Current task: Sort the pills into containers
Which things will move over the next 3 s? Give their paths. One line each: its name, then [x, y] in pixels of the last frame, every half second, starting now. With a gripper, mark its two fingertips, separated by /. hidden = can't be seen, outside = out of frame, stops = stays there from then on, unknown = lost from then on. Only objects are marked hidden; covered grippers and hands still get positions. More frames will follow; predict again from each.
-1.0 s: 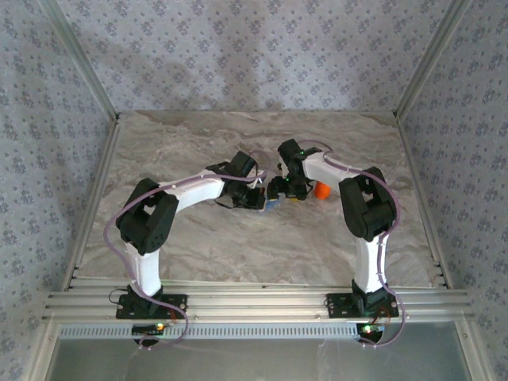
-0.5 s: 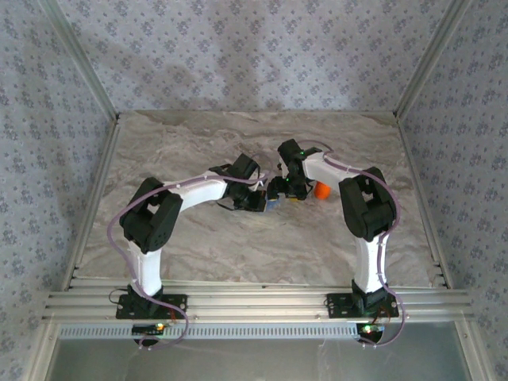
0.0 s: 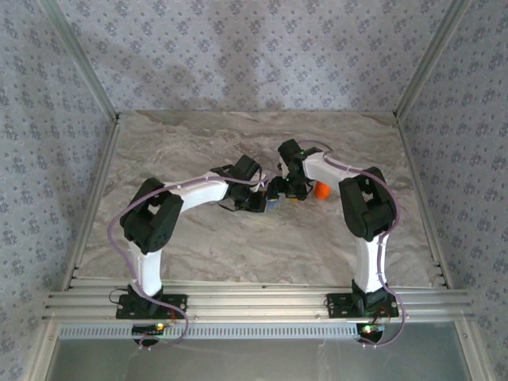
robot's left gripper: [263, 210]/[263, 210] [262, 209]/[262, 209] [257, 190]/[261, 190] [210, 151]/[236, 152] [143, 166]/[175, 163] [136, 195]/[165, 191] [150, 187]/[177, 187]
robot's right gripper: [273, 199]/[290, 200] [272, 199]/[290, 200] [274, 188]/[291, 191] [294, 135]/[319, 144] [360, 148]/[383, 166] [362, 167]/[389, 178] [342, 183]/[369, 187]

